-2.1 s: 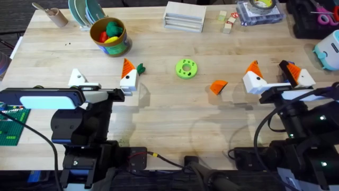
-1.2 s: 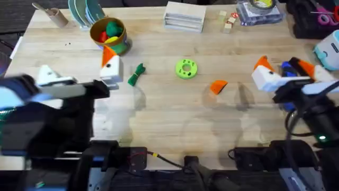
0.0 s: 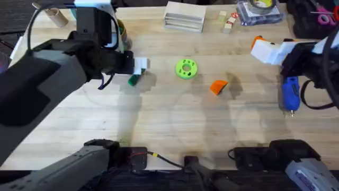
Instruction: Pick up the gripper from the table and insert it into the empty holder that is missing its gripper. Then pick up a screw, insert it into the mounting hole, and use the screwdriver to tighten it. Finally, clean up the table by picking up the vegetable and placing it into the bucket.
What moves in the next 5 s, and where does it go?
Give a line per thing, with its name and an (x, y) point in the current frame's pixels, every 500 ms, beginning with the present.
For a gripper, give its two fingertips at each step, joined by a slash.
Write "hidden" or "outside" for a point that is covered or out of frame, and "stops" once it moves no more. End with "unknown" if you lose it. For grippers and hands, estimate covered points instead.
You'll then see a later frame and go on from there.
left gripper: (92, 65)/(137, 64) (85, 58)/(134, 57) (47, 35)/(115, 29) (32, 25)/(108, 16) (34, 24)/(110, 15) (42, 30)/(115, 21) (64, 49)/(127, 41) (83, 57)/(138, 52) (98, 68)/(145, 65) (103, 67)/(149, 68) (108, 66)/(154, 70)

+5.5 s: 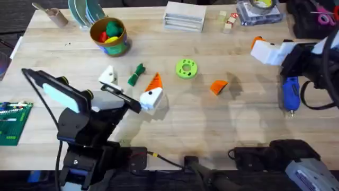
orange gripper finger: (218, 87) (218, 87) (218, 87) (218, 87) (214, 86) (192, 83) (171, 79) (153, 77) (149, 78) (146, 80) (142, 79)
left gripper: (112, 65)/(158, 73) (122, 68)/(165, 82) (132, 70)/(173, 92) (140, 72)/(179, 99) (140, 72)/(179, 99) (140, 72)/(179, 99) (140, 72)/(179, 99) (140, 72)/(179, 99) (138, 71)/(177, 97) (136, 70)/(176, 95) (134, 70)/(175, 93)
right gripper: (260, 37)/(286, 40) (243, 55)/(264, 59) (225, 73)/(242, 77) (213, 87)/(225, 92) (212, 84)/(220, 89) (192, 79)/(198, 86) (171, 74)/(176, 82) (154, 71)/(158, 79) (151, 72)/(155, 80) (148, 73)/(152, 81) (142, 73)/(146, 81)

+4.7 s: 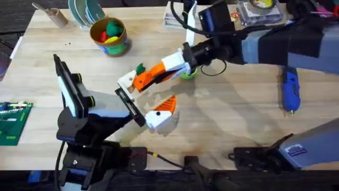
orange gripper finger: (144, 80) (140, 79) (136, 77) (143, 80) (148, 82) stops
left gripper: (136, 70)/(175, 94) (133, 69)/(174, 92) (131, 69)/(173, 90) (150, 74)/(177, 98) (162, 78)/(180, 103) stops
right gripper: (147, 74)/(150, 82) (139, 72)/(143, 81) (132, 71)/(135, 79) (135, 72)/(140, 80) (142, 63)/(150, 72) (161, 49)/(176, 58) (177, 56)/(193, 62) (182, 71)/(197, 76) (182, 73)/(196, 76) (183, 74)/(194, 76) (186, 73)/(192, 75)

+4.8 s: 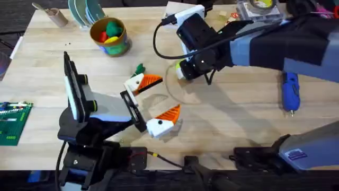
orange gripper finger: (148, 83) (148, 83) (149, 83) (149, 83) (149, 83) (149, 83) (149, 83) (149, 84) (149, 84) (149, 84) (155, 91)
small black screw: hidden hidden hidden hidden hidden hidden hidden hidden hidden (138, 83) (143, 91)
left gripper: (163, 79)/(180, 104) (163, 79)/(180, 104) (163, 79)/(180, 104) (163, 80)/(180, 105) (163, 80)/(181, 105) (163, 80)/(181, 105) (163, 80)/(181, 105) (164, 81)/(181, 105) (164, 81)/(181, 105) (164, 81)/(181, 105) (169, 87)/(175, 97)
right gripper: (184, 73)/(193, 75) (189, 73)/(192, 74) (184, 61)/(187, 63) (172, 58)/(175, 59) (150, 67)/(153, 68) (137, 75)/(141, 77) (136, 80)/(139, 82) (136, 82)/(140, 84) (133, 85)/(142, 86) (197, 14)/(213, 10) (276, 33)/(304, 33)

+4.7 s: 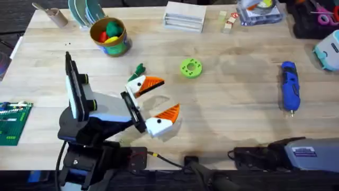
orange gripper finger: (150, 85) (157, 95) stops
small black screw: (139, 84) (145, 95) stops
blue electric screwdriver: (290, 88) (290, 88) (290, 88) (290, 88) (292, 87) (299, 73) (307, 56) (316, 38) (305, 16) (240, 15) (176, 24)
left gripper: (165, 82)/(180, 103) (171, 91)/(172, 92) stops
right gripper: (247, 8)/(271, 3) (296, 50)/(325, 53) (291, 61)/(324, 66) (279, 73)/(306, 78) (278, 76)/(300, 79) (288, 61)/(309, 64) (301, 42)/(321, 45) (313, 23)/(332, 26) outside (201, 1)/(209, 0) (167, 4)/(175, 0)

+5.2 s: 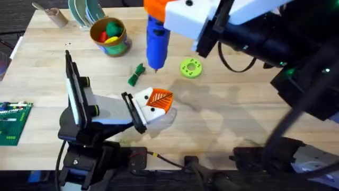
blue electric screwdriver: (158, 28) (137, 41) (135, 48) (135, 50) stops
right gripper: (145, 5)/(153, 0) (118, 21)/(132, 4) (117, 41)/(129, 23) (117, 43)/(129, 25) (117, 45)/(129, 27) (117, 45)/(129, 27) (118, 43)/(130, 25) (118, 42)/(131, 24) (118, 45)/(130, 27) stops

